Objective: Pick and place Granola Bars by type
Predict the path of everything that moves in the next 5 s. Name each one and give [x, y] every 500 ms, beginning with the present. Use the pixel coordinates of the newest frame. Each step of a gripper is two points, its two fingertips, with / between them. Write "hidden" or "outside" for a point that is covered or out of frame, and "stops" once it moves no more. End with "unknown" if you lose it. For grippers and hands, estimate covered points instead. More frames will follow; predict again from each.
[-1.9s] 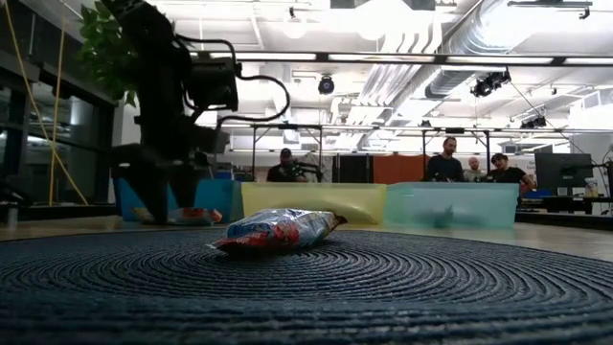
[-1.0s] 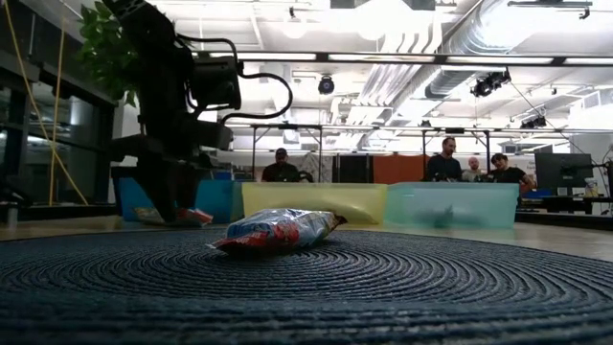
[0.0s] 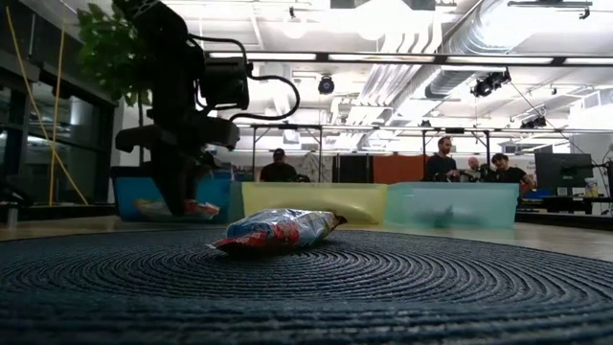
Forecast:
blue and red granola bar: [177, 209] [165, 206] [224, 132] [211, 145] [198, 157] hidden hidden hidden hidden hidden hidden
robot's left gripper: [186, 207]/[179, 207] [173, 206]/[166, 204] [231, 133]/[226, 129] [236, 120]/[238, 119] [206, 145]/[212, 144] [206, 177]/[209, 177] [207, 177]/[210, 177] [213, 174]/[217, 172] [254, 94]/[253, 83] outside [129, 20]/outside
robot's right gripper: outside outside outside outside/[322, 3] outside outside outside outside outside outside outside

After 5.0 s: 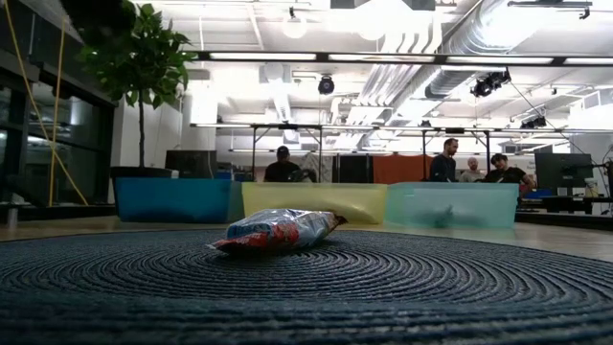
blue and red granola bar: [279, 231] [279, 231] [279, 231] [279, 231] [279, 231] [280, 231] [282, 231] [281, 230] [271, 221] [261, 207] [263, 202]
robot's left gripper: [129, 20]/outside [112, 10]/outside [116, 11]/outside [99, 6]/outside [99, 10]/outside stops
robot's right gripper: outside outside [313, 39]/[278, 48] [325, 145]/[269, 143] [290, 182]/[241, 170] [319, 218]/[264, 207] [334, 255]/[283, 243] [324, 252]/[287, 244] [308, 232]/[285, 226] [286, 197]/[272, 195] [283, 196]/[278, 196]

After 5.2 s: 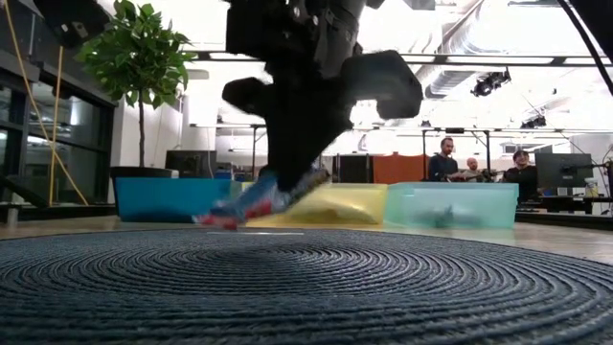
blue and red granola bar: [263, 199] [193, 68] [190, 91] [191, 125] [193, 154] [194, 164] hidden hidden hidden hidden hidden
robot's left gripper: [101, 12]/outside [101, 12]/outside [104, 14]/outside [107, 18]/outside [108, 20]/outside [108, 20]/outside [107, 21]/outside [106, 21]/outside [110, 11]/outside [113, 8]/outside outside
robot's right gripper: [283, 192]/[279, 191] [216, 76]/[214, 75] [188, 51]/[189, 51] [199, 114]/[201, 114] [199, 155]/[200, 155] [203, 164]/[204, 165] [202, 163]/[205, 165] [198, 143]/[201, 147] [232, 71]/[232, 71] outside outside

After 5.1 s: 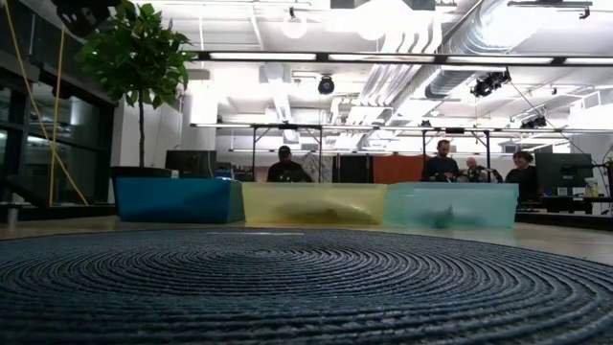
robot's left gripper: outside outside [158, 29]/[154, 9] [195, 60]/[192, 45] [186, 65]/[183, 50] [172, 70]/[168, 55] [176, 76]/[173, 61] [177, 79]/[175, 66] [172, 101]/[170, 90] [168, 110]/[164, 102] [167, 109]/[162, 102]
robot's right gripper: outside outside outside outside [504, 8]/[504, 8] [506, 15]/[506, 15] [488, 26]/[488, 26] [469, 50]/[469, 50] [480, 103]/[480, 103] [488, 129]/[488, 129] [481, 132]/[481, 132]

